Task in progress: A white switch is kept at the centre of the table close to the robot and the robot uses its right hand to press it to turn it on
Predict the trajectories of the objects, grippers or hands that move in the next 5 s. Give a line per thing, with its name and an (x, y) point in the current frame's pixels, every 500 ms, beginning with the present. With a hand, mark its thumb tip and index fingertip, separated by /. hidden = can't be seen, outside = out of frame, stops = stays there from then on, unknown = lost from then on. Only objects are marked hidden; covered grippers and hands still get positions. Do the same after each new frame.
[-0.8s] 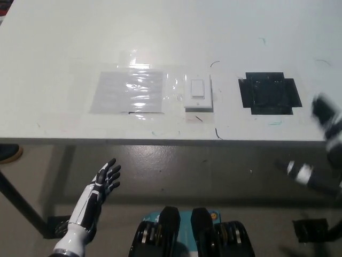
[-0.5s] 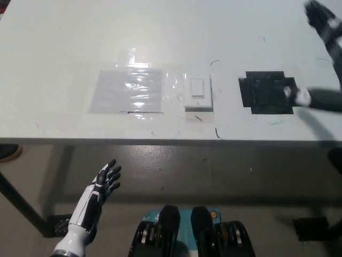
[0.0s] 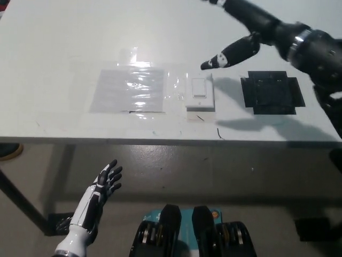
left robot hand: (104, 171)/(116, 161) (112, 173)/(117, 161) (112, 173)/(118, 161) (112, 172)/(117, 161) (112, 173)/(117, 161) (113, 173)/(117, 161) (113, 172)/(117, 160) (114, 172)/(117, 159) (113, 165)/(118, 152) (113, 159)/(119, 146) (115, 158)/(119, 146)
right robot hand: (201, 67)/(201, 0) (201, 107)/(174, 51) (207, 112)/(183, 64) (202, 120)/(176, 74) (206, 130)/(179, 86) (209, 139)/(181, 97) (210, 108)/(187, 59) (222, 55)/(219, 10) (265, 131)/(275, 71) (280, 203)/(297, 140) (261, 211)/(283, 163)

